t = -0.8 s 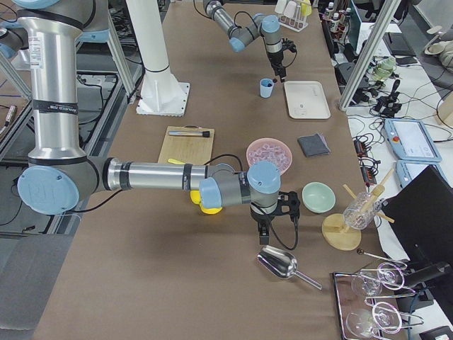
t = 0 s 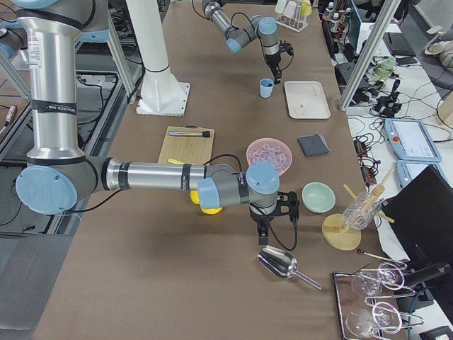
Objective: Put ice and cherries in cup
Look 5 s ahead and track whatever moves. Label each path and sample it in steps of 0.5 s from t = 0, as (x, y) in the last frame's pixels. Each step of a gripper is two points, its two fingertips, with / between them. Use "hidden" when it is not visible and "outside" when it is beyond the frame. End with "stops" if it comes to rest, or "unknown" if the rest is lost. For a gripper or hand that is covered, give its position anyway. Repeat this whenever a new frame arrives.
robot's left gripper: (276, 81)/(277, 83) (278, 78)/(279, 80) (273, 74)/(275, 76) (271, 74)/(272, 76) (269, 76)/(270, 78) (268, 67)/(273, 74) (270, 36)/(273, 43) (266, 0)/(267, 6) outside outside outside
robot's right gripper: (262, 215)/(263, 240) (262, 215)/(263, 240) (263, 214)/(265, 238) (264, 214)/(265, 238) (263, 214)/(264, 239) (263, 214)/(264, 239) (264, 212)/(266, 237) (267, 209)/(269, 234) (267, 208)/(269, 233) stops

